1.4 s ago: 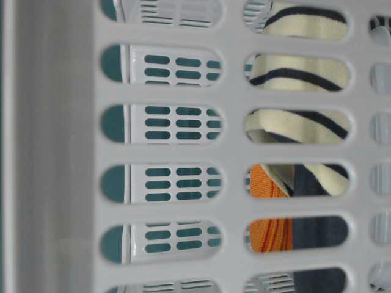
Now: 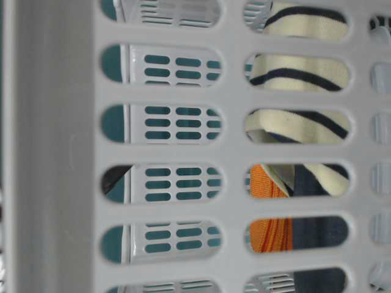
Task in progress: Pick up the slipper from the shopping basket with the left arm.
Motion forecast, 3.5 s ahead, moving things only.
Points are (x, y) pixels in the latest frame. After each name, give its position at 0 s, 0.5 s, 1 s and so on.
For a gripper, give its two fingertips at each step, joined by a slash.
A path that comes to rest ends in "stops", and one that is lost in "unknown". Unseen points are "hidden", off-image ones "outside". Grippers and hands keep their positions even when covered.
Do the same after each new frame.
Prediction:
cream and navy striped slipper: (307, 137) (309, 138) (288, 136) (173, 120) (112, 96) (51, 71) (2, 52) (2, 52)
black robot gripper: (137, 153)/(147, 156) (228, 106)/(233, 120) (307, 94)/(311, 113) (192, 109)/(195, 117) outside outside outside outside

